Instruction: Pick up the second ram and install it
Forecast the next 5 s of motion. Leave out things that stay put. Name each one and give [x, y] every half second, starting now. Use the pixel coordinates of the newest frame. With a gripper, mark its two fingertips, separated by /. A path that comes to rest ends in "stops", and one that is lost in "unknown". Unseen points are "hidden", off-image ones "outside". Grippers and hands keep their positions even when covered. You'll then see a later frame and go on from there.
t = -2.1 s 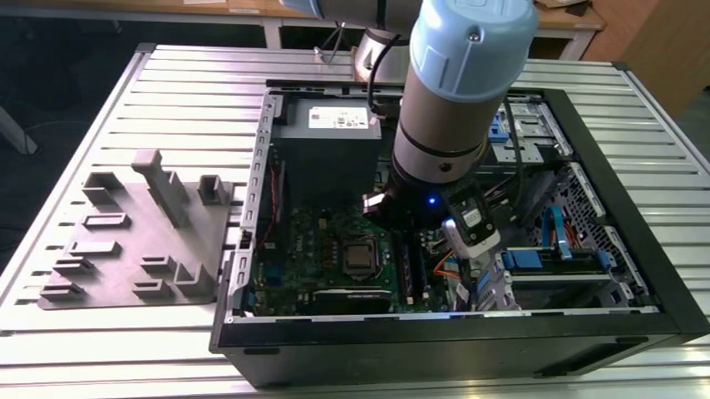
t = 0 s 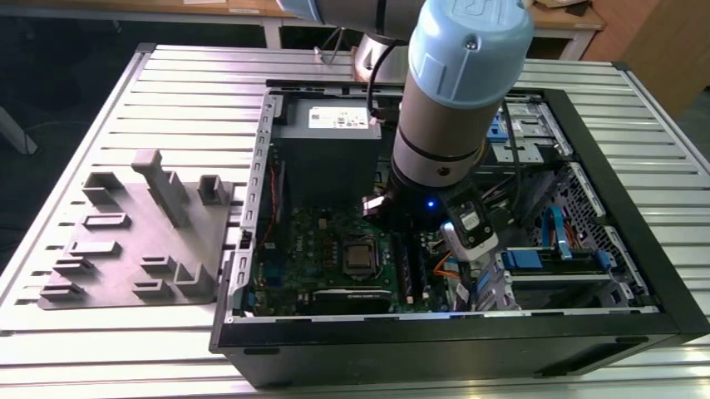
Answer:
gripper: [407, 244]/[407, 244] [406, 245]/[406, 245] [406, 245]/[406, 245] [406, 245]/[406, 245] [406, 245]/[406, 245] [406, 245]/[406, 245] [408, 245]/[405, 245] [409, 244]/[405, 244] [410, 238]/[406, 238] [412, 232]/[408, 232] [413, 230]/[409, 230]

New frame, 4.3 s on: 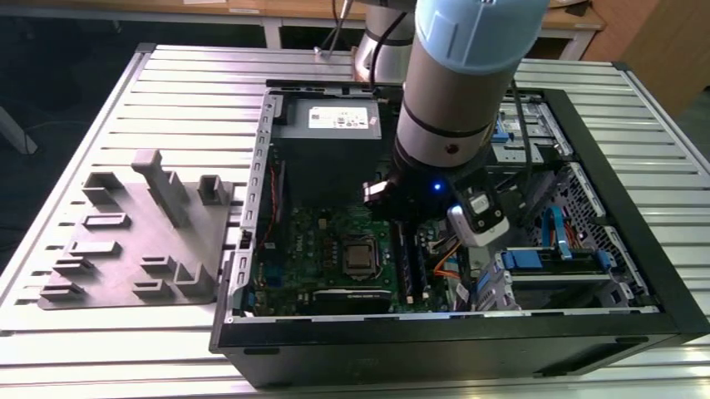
gripper: [412, 234]/[408, 235] [413, 230]/[409, 230] [413, 230]/[409, 230] [413, 230]/[409, 230] [411, 230]/[411, 230] [411, 230]/[411, 230] [411, 230]/[411, 230] [411, 228]/[411, 228] [410, 223]/[410, 223] [409, 218]/[409, 218] [408, 215]/[408, 215]

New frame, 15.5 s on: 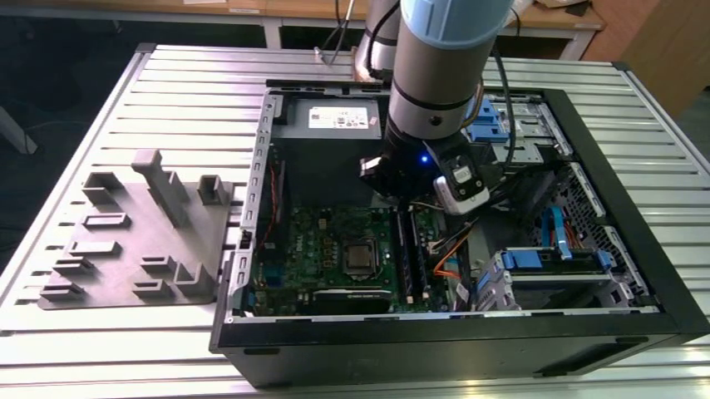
gripper: [404, 211]/[404, 211] [404, 212]/[404, 212] [405, 219]/[405, 219] [406, 227]/[406, 227] [407, 234]/[407, 234] [408, 240]/[408, 240] [410, 251]/[410, 251] [411, 256]/[411, 256] [411, 259]/[411, 259] [412, 263]/[412, 263] [412, 267]/[412, 267]

